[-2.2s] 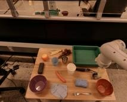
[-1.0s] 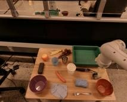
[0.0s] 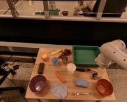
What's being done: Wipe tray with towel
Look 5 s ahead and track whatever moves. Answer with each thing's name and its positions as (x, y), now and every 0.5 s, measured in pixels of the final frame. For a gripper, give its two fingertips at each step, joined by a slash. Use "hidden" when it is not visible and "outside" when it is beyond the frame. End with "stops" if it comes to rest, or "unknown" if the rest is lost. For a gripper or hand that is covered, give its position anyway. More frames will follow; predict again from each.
robot's right gripper: (99, 75)/(95, 60) (98, 75)/(94, 60) (94, 78)/(88, 62) (86, 86)/(80, 69) (77, 92)/(69, 75) (77, 92)/(69, 76) (79, 94)/(72, 78) (71, 96)/(65, 80) (67, 98)/(61, 82) (65, 101)/(59, 85) outside/(56, 87)

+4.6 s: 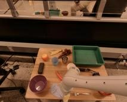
robot's right gripper: (65, 101)/(58, 86) (64, 101)/(56, 87) (64, 101)/(56, 87) (64, 101)/(56, 87) (64, 101)/(57, 86) (65, 101)/(57, 87) (65, 101)/(58, 87) (63, 99)/(59, 90) (63, 97)/(60, 92) (62, 95)/(61, 94) (64, 92)/(63, 90)

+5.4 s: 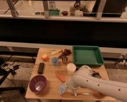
light blue towel: (63, 89) (64, 84) (67, 78) (72, 74) (73, 70) (74, 67) (74, 67) (76, 65) (81, 60) (84, 57) (85, 55)
robot's right gripper: (67, 88)/(66, 87) (67, 83)/(67, 82) (70, 77)/(69, 75) (74, 73)/(74, 72) (76, 68)/(75, 66) (77, 65)/(76, 63) (77, 65)/(76, 63) (77, 64)/(77, 62) (84, 58)/(84, 56) (87, 56)/(87, 54) (88, 53)/(87, 52)

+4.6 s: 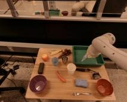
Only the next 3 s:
light blue towel: (85, 57) (85, 55) (85, 55) (83, 57) (81, 59) (83, 59) (84, 59)
robot's right gripper: (87, 55)/(87, 54) (88, 53)/(88, 52) (87, 53)/(87, 52) (86, 57)/(86, 56) (84, 58)/(84, 57) (83, 58)/(83, 57) (87, 59)/(87, 58)

